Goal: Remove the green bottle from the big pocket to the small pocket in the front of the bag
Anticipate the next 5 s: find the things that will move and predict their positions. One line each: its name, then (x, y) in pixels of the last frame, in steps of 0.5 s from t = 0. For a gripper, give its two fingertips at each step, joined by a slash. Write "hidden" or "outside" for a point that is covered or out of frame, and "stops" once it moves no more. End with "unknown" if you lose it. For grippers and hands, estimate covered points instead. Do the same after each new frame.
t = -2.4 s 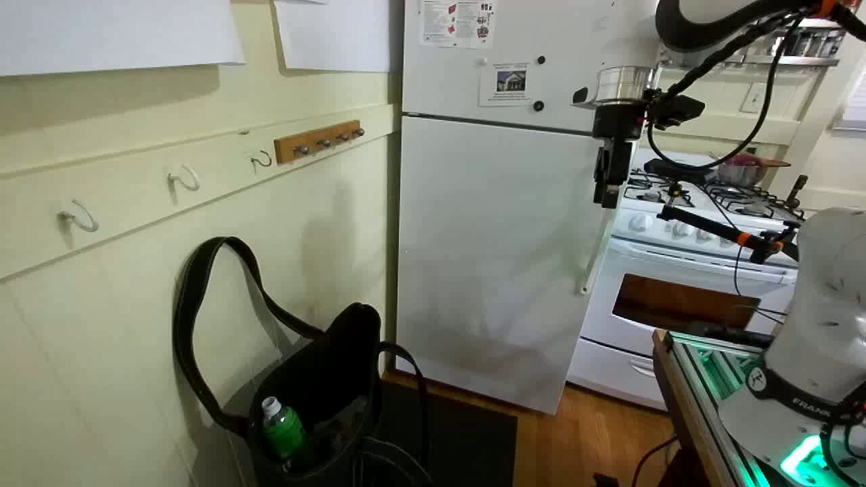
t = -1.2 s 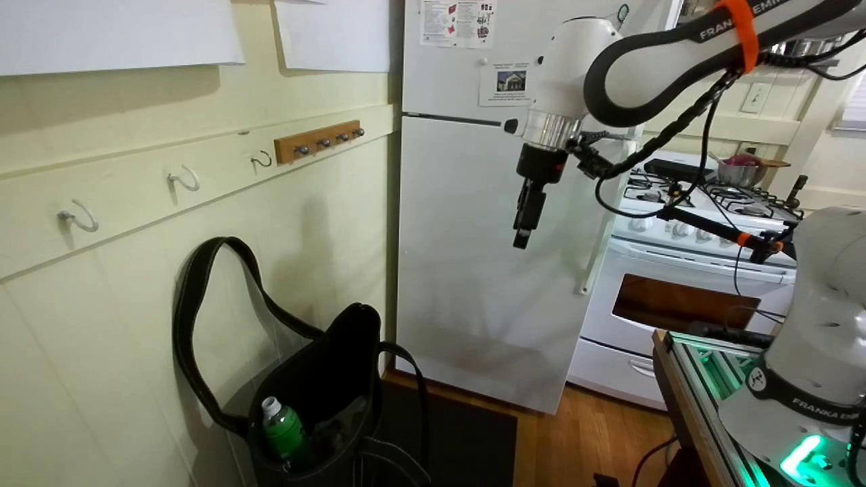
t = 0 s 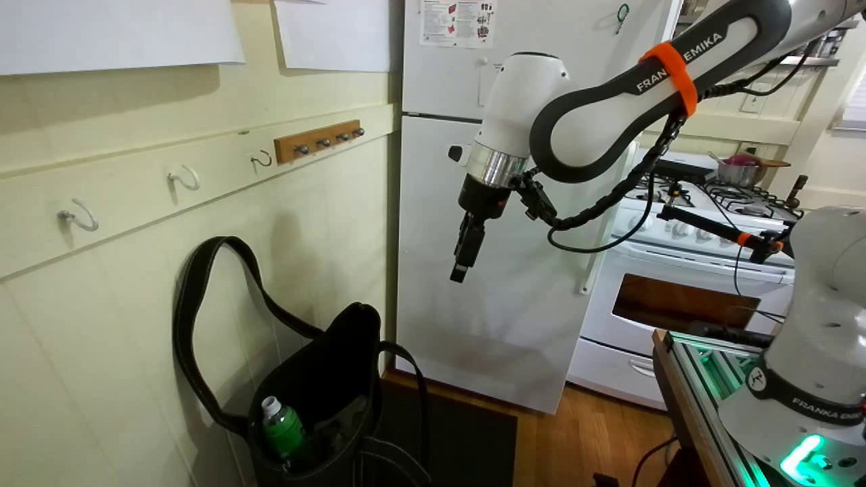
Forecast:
gripper: (458, 257)/(456, 280) (430, 260)/(432, 286) (383, 280)/(381, 308) (359, 300)/(349, 327) (359, 300)/(349, 326) (357, 337)/(346, 366) (342, 358)/(328, 390) (338, 358)/(323, 391) (338, 367)/(324, 402) (320, 378)/(307, 417) (305, 382)/(292, 422)

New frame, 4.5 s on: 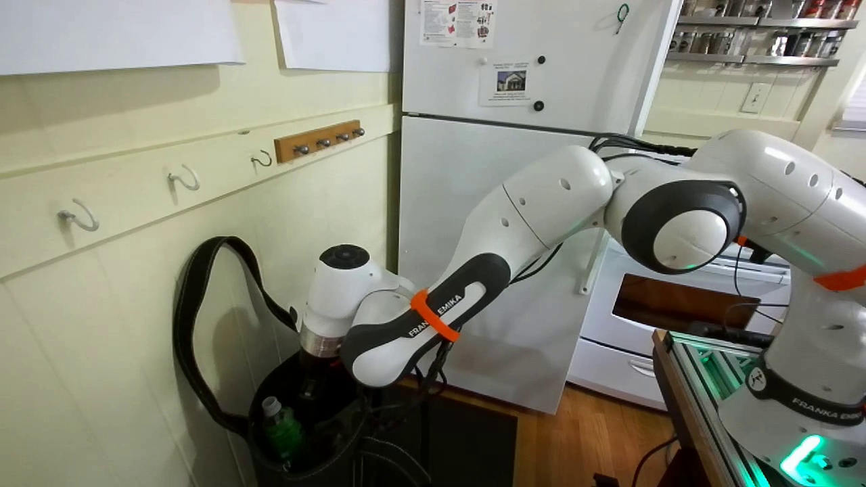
green bottle with white cap: (283, 429) (283, 429) (283, 429) (283, 429) (282, 425) (280, 421) (278, 411) (277, 396) (304, 378) (334, 356) (360, 331)
gripper: (319, 379)/(305, 417) (304, 382)/(291, 422) (289, 385)/(274, 426) (278, 399)/(269, 429) (274, 400)/(268, 422) (271, 395)/(265, 418) (265, 385)/(260, 408) (265, 367)/(258, 392) (292, 344)/(283, 369) (334, 323)/(324, 347) (358, 302)/(347, 327)

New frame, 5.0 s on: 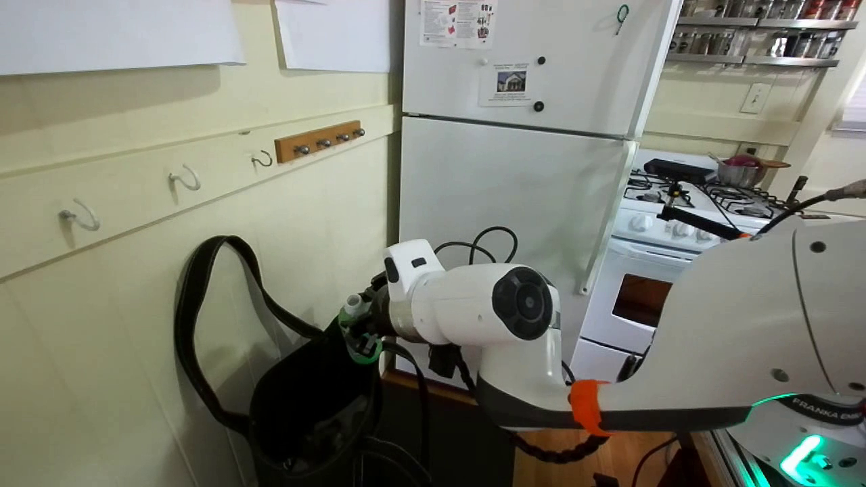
green bottle with white cap: (360, 331) (382, 337) (388, 345) (379, 356) (369, 368) (363, 371) (355, 379) (349, 394) (353, 396) stops
gripper: (358, 302)/(347, 327) (385, 307)/(372, 330) (393, 313)/(380, 335) (369, 324)/(358, 346) (359, 339)/(351, 359) (357, 334)/(351, 355) (338, 348)/(335, 371) (338, 368)/(337, 393) (344, 369)/(342, 391) (349, 377)/(346, 399) (359, 377)/(352, 408)

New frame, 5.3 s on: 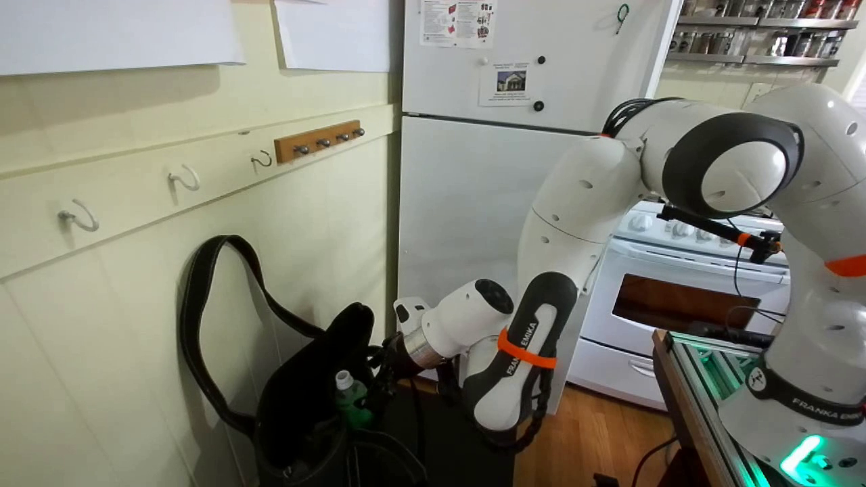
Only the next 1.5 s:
gripper: (369, 368)/(358, 405) (386, 372)/(372, 409) (414, 381)/(399, 418) (437, 380)/(423, 418)

